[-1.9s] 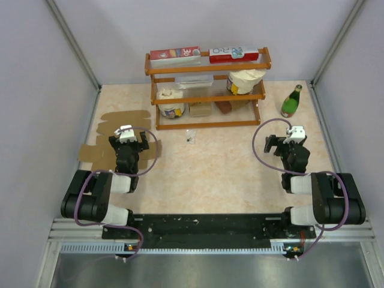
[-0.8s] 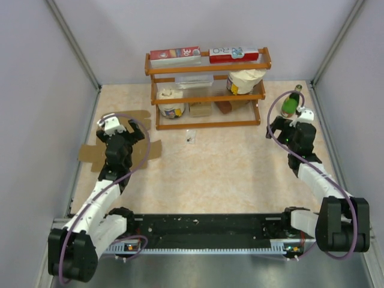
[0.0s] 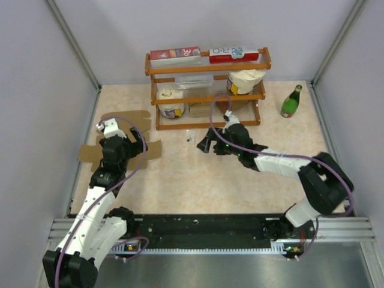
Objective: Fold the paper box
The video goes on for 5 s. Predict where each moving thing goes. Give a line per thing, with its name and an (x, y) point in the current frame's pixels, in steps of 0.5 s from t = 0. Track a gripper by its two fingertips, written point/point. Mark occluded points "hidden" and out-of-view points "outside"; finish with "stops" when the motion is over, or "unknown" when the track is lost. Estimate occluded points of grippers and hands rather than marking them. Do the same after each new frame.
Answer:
flat brown cardboard box blank: (122, 143) (122, 143) (122, 144) (122, 147) (121, 150) (131, 155) (167, 162) (180, 179) (179, 173) stops
robot's left gripper: (123, 145)/(142, 138) (125, 149)/(145, 143) (125, 149)/(144, 143) (124, 150)/(144, 144) (124, 150)/(143, 144) (120, 141)/(140, 135) (124, 137)/(145, 135) (148, 125)/(164, 134) (170, 125)/(177, 139) (198, 135)/(199, 152) (204, 142)/(204, 154)
robot's right gripper: (197, 146)/(213, 147) (163, 149)/(175, 149) (157, 149)/(167, 151) (154, 152)/(159, 153) (155, 155)/(155, 155) (163, 154)/(164, 154) (203, 155)/(203, 155) (216, 164)/(217, 164) (214, 157)/(214, 157) (210, 159)/(210, 158) (210, 159)/(210, 159)

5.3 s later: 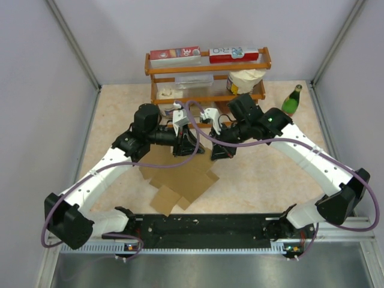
flat brown cardboard box blank: (177, 171) (179, 165) (182, 156) (185, 149) (185, 146) (184, 143) (190, 141) (197, 137) (205, 158) (213, 169) (217, 173)
robot's left gripper: (204, 148)/(204, 151) (205, 150)/(205, 150) (198, 124)/(198, 124) (196, 116)/(196, 116) (192, 107)/(192, 107) (185, 100)/(185, 100) (179, 97)/(179, 97) (171, 99)/(173, 102) (161, 112)/(170, 113) (159, 120)/(169, 121) (165, 126)/(174, 128)
robot's right gripper: (211, 159)/(211, 159) (212, 159)/(216, 148) (223, 152)/(235, 134) (218, 157)/(230, 141) (216, 152)/(222, 141) (214, 149)/(217, 142) (214, 142)/(214, 141) (214, 136)/(214, 136) (222, 148)/(222, 148) (231, 153)/(231, 153) (229, 156)/(229, 156)

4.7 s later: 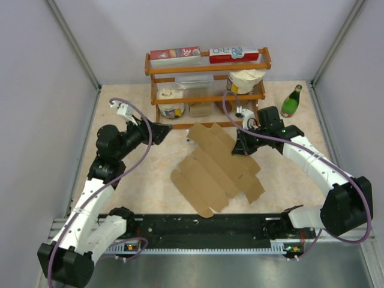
flat brown cardboard box blank: (215, 169) (217, 175) (216, 176) (210, 172) (209, 177) stops
robot's left gripper: (161, 124)/(171, 125) (166, 128)/(174, 130) (172, 132)/(180, 134) (174, 136)/(182, 139) (174, 143)/(181, 145) (173, 144)/(181, 146) (173, 144)/(181, 147) (173, 145)/(180, 147) (172, 143)/(180, 146) (178, 132)/(185, 137) (180, 132)/(186, 138)
robot's right gripper: (232, 153)/(232, 153) (229, 157)/(230, 157) (228, 158)/(228, 158) (225, 155)/(225, 154) (223, 160)/(224, 158) (221, 158)/(223, 157) (220, 158)/(222, 156) stops

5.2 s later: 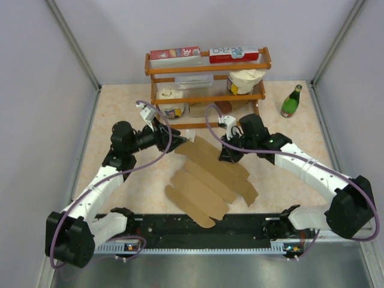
flat brown cardboard box blank: (209, 181) (211, 187) (214, 196) (213, 200) stops
robot's left gripper: (180, 132)/(186, 138) (186, 135)/(191, 141) (187, 137)/(193, 143) (191, 138)/(196, 145) (196, 147)/(199, 156) (197, 152)/(199, 161) (195, 151)/(199, 159) (196, 153)/(199, 158) (199, 158)/(201, 162) stops
robot's right gripper: (219, 159)/(219, 159) (220, 163)/(220, 163) (221, 172)/(221, 171) stops

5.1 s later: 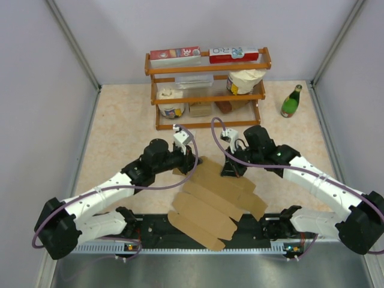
robot's left gripper: (202, 160)/(202, 161) (202, 161)/(203, 162) (204, 161)/(207, 162) (211, 163)/(217, 166) (188, 157)/(200, 161) (180, 170)/(192, 174) (181, 172)/(194, 177) (189, 179)/(198, 185) (189, 181)/(197, 186) (194, 182)/(199, 186) (198, 180)/(202, 182)

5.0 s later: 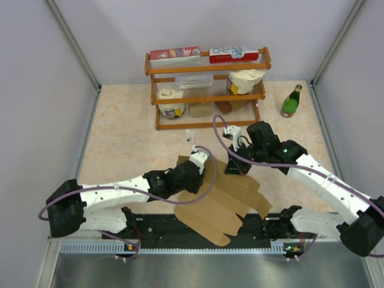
flat brown cardboard box blank: (220, 197) (220, 198) (222, 199) (223, 200) (223, 200) (221, 198) (221, 198) (221, 196) (221, 192) (219, 181) (217, 169)
robot's left gripper: (198, 180)/(202, 183) (197, 182)/(202, 185) (199, 185)/(203, 187) (199, 185)/(202, 187) (201, 187)/(203, 188) (200, 188)/(203, 190) (202, 189)/(202, 189) (193, 180)/(203, 183) (167, 156)/(177, 155) (163, 152)/(173, 151) (166, 149)/(175, 148)
robot's right gripper: (224, 172)/(225, 172) (224, 172)/(225, 172) (224, 172)/(225, 172) (224, 171)/(224, 171) (223, 170)/(223, 170) (222, 168)/(222, 168) (221, 168)/(222, 168) (222, 167)/(222, 167) (226, 164)/(227, 164) (228, 158)/(228, 158) (228, 153)/(229, 153)

